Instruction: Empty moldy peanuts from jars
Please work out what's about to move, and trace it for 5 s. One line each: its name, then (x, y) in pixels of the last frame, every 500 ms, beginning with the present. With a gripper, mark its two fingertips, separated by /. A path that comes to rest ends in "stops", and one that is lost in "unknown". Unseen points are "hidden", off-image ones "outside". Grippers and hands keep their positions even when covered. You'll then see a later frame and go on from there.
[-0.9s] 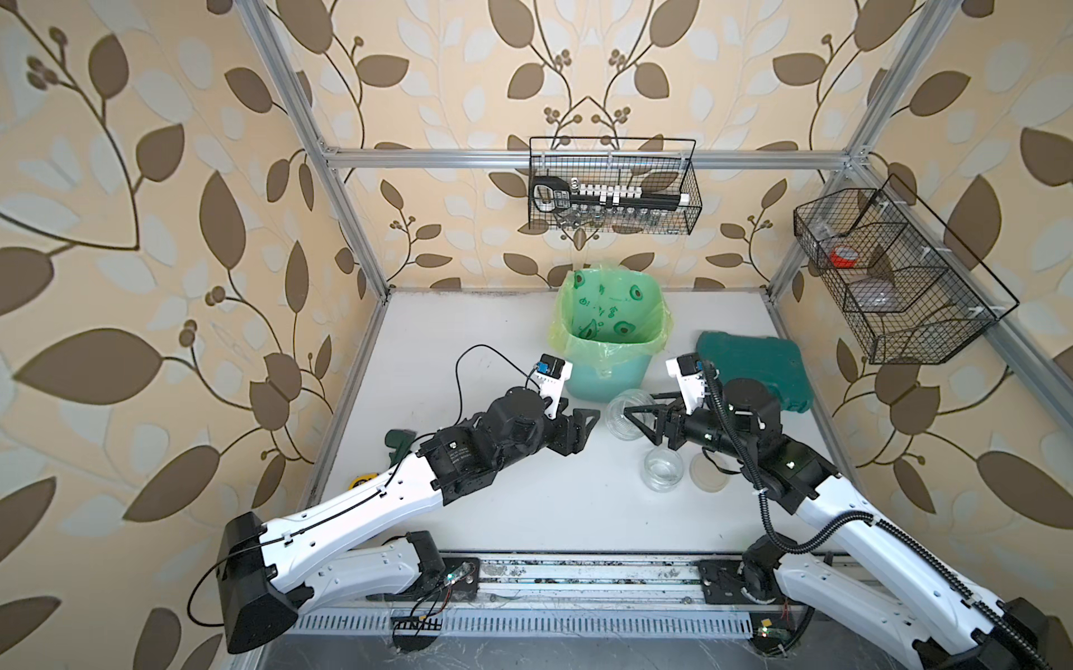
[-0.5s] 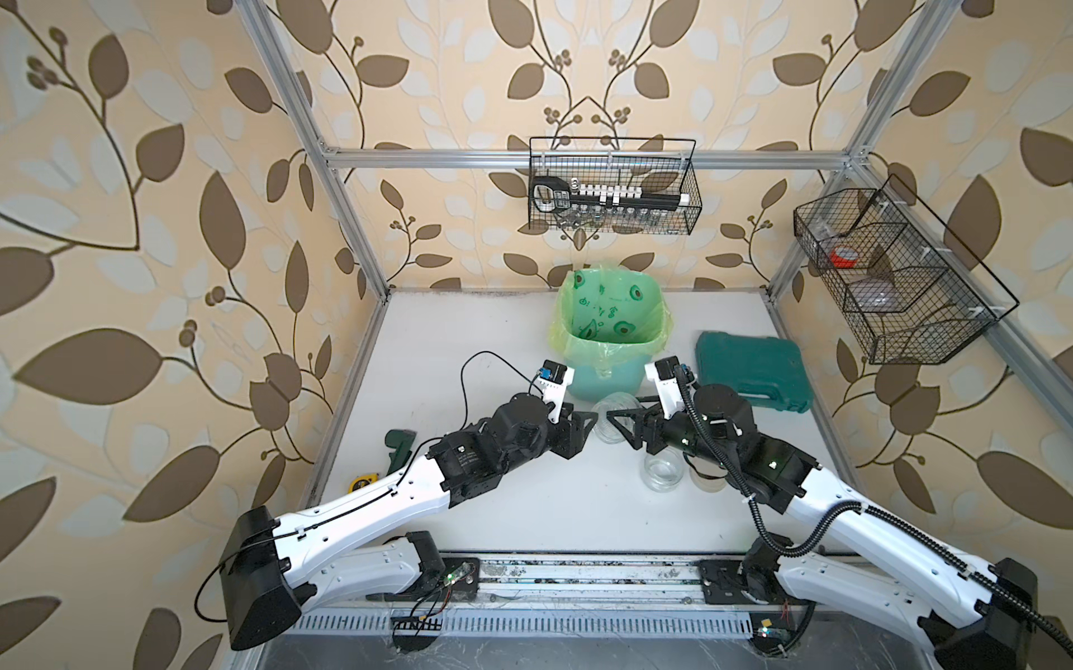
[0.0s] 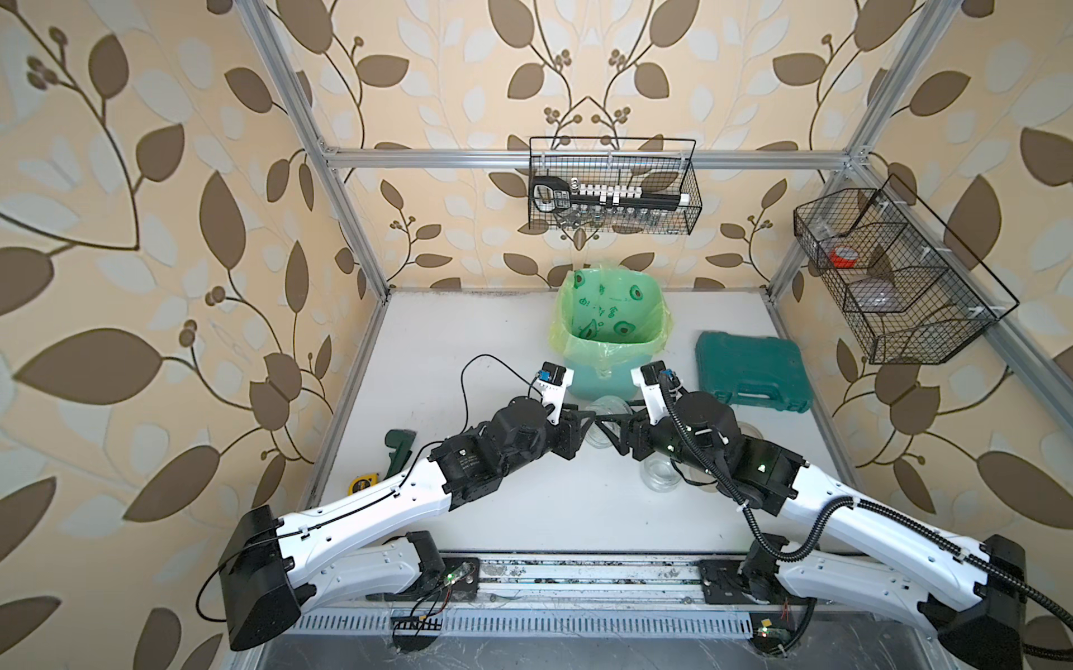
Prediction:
clear glass jar: (609, 420) (607, 419) (602, 423) (597, 426) (593, 430) (588, 444) (600, 461) (614, 464) (626, 465) (637, 466) (646, 465)
clear glass jar: (662, 469) (662, 469) (662, 469) (662, 469) (662, 469) (662, 469) (662, 469) (662, 469) (669, 471) (676, 472) (686, 472)
robot's left gripper: (579, 409)/(595, 415) (585, 412)/(590, 414) (584, 417)/(586, 418) (577, 425)/(579, 426) (572, 424)/(575, 425) (570, 436)/(573, 437) (587, 451)/(589, 453) (602, 454)/(604, 455) (610, 451)/(612, 453) (629, 454)/(631, 456) (636, 451)/(641, 457)
robot's right gripper: (598, 418)/(622, 406) (598, 415)/(624, 404) (593, 418)/(623, 404) (591, 415)/(627, 397) (649, 400)/(689, 387) (691, 395)/(737, 388) (724, 396)/(774, 395) stops

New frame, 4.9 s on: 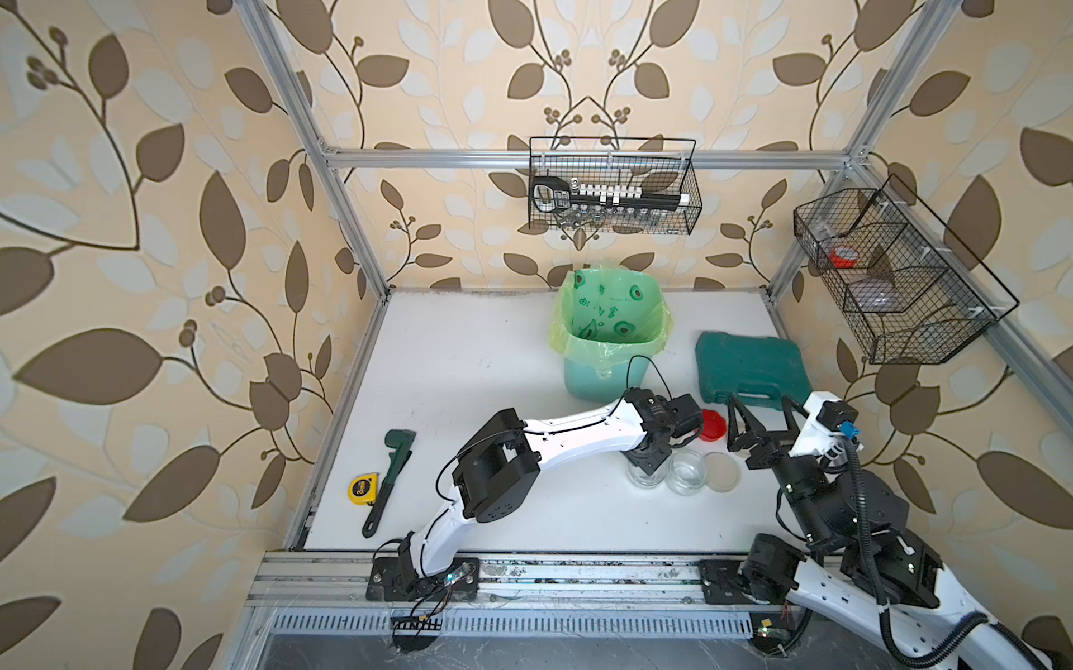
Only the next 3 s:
robot's left gripper: (636, 453)/(638, 455) (622, 436)/(651, 467) (541, 400)/(588, 426) (460, 400)/(510, 408) (434, 404)/(483, 409) (417, 403)/(461, 400) (435, 395)/(477, 394)
robot's right gripper: (729, 398)/(780, 397) (729, 397)/(780, 397) (713, 397)/(767, 396) (723, 393)/(780, 399) (754, 377)/(806, 396) (747, 396)/(789, 418) (737, 389)/(778, 406)

